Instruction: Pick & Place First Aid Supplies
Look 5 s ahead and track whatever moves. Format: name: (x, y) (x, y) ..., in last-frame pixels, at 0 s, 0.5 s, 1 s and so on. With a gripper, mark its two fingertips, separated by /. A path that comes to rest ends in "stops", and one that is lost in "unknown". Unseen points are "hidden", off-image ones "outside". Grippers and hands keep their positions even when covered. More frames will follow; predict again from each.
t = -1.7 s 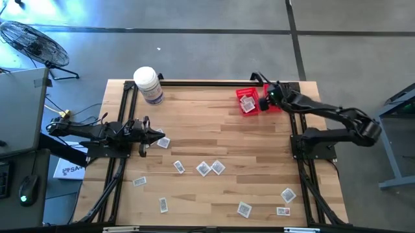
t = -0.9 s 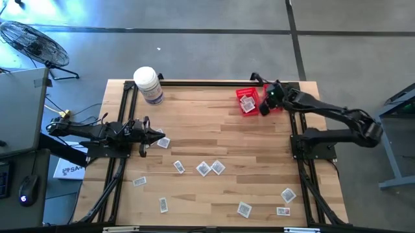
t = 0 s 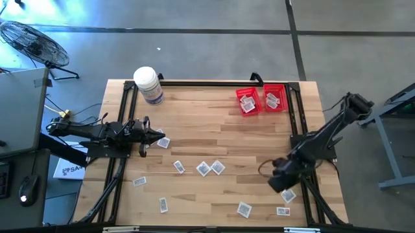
square white packet: (288, 195) (288, 195) hidden hidden hidden (247, 151) (243, 149) (242, 147) (242, 143) (243, 133) (249, 102)
robot's right gripper: (286, 190)/(286, 190) (291, 194)/(291, 194) (275, 186)/(275, 186) (249, 151)/(249, 151) (240, 149)/(241, 147) (242, 145)/(245, 139) (240, 146)/(243, 139) (244, 144)/(245, 140) (243, 142)/(243, 142) (243, 125)/(243, 125) (256, 97)/(256, 97)

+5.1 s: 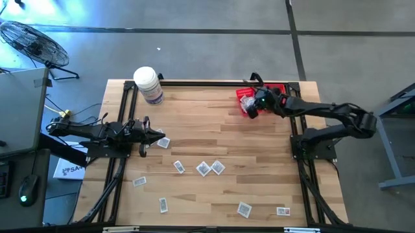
square white packet: (218, 168) (218, 168) (218, 168) (218, 168) (218, 168) (218, 168) (217, 167) (217, 166) (220, 162) (222, 159) (222, 159)
robot's right gripper: (254, 100)/(254, 100) (250, 93)/(250, 93) (247, 93)/(247, 93) (248, 93)/(250, 91) (225, 125)/(226, 122) (216, 162)/(216, 156) (217, 165)/(216, 159) (218, 162)/(218, 158) (218, 157)/(218, 157) (217, 155)/(217, 153) (217, 158)/(217, 154)

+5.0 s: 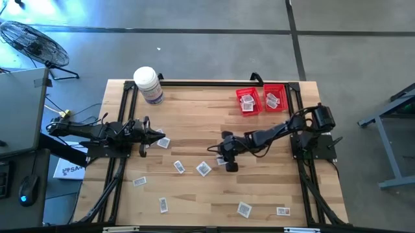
robot's right gripper: (217, 158)/(217, 154) (217, 158)/(216, 154) (216, 160)/(214, 155) (217, 159)/(216, 155) (218, 156)/(218, 155) (215, 154)/(215, 153) (216, 152)/(216, 152) (220, 150)/(220, 148) (222, 162)/(222, 157) (221, 152)/(221, 147) (223, 152)/(223, 148)

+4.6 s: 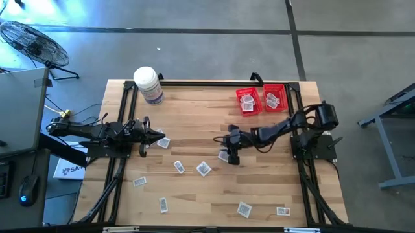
square white packet: (224, 155) (224, 155) (224, 155) (223, 155) (222, 154) (227, 137) (239, 115) (244, 105) (246, 103) (250, 108) (250, 109)
robot's right gripper: (220, 151)/(221, 146) (223, 153)/(222, 148) (221, 153)/(221, 148) (222, 153)/(222, 149) (222, 149)/(222, 149) (224, 138)/(224, 138) (237, 112)/(238, 112) (250, 97)/(250, 97) (251, 100)/(252, 100) (233, 115)/(235, 112) (214, 159)/(213, 152)

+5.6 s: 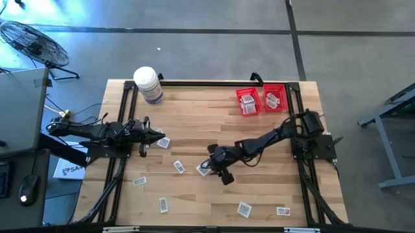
square white packet: (204, 169) (203, 169) (203, 167) (205, 157) (207, 142) (226, 122) (245, 102) (248, 99) stops
robot's right gripper: (210, 175)/(207, 169) (210, 176)/(207, 170) (209, 169)/(208, 164) (209, 164)/(209, 164) (210, 146)/(210, 146) (241, 108)/(241, 108) (248, 105)/(249, 105) (247, 103)/(250, 101) (231, 143)/(232, 138) (235, 191)/(233, 183) (242, 206)/(238, 198)

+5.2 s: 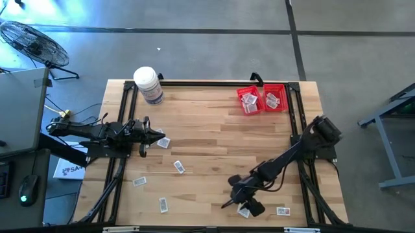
square white packet: (244, 210) (244, 209) (243, 208) (233, 188) (227, 171) (225, 171) (222, 168) (230, 144) (241, 115) (248, 97) (249, 98)
robot's right gripper: (241, 210)/(236, 203) (240, 211)/(235, 205) (239, 201)/(235, 194) (228, 178)/(226, 171) (223, 168)/(222, 162) (221, 168)/(220, 163) (221, 164)/(221, 163) (221, 155)/(221, 155) (235, 111)/(235, 111) (253, 92)/(253, 92) (251, 93)/(252, 92)

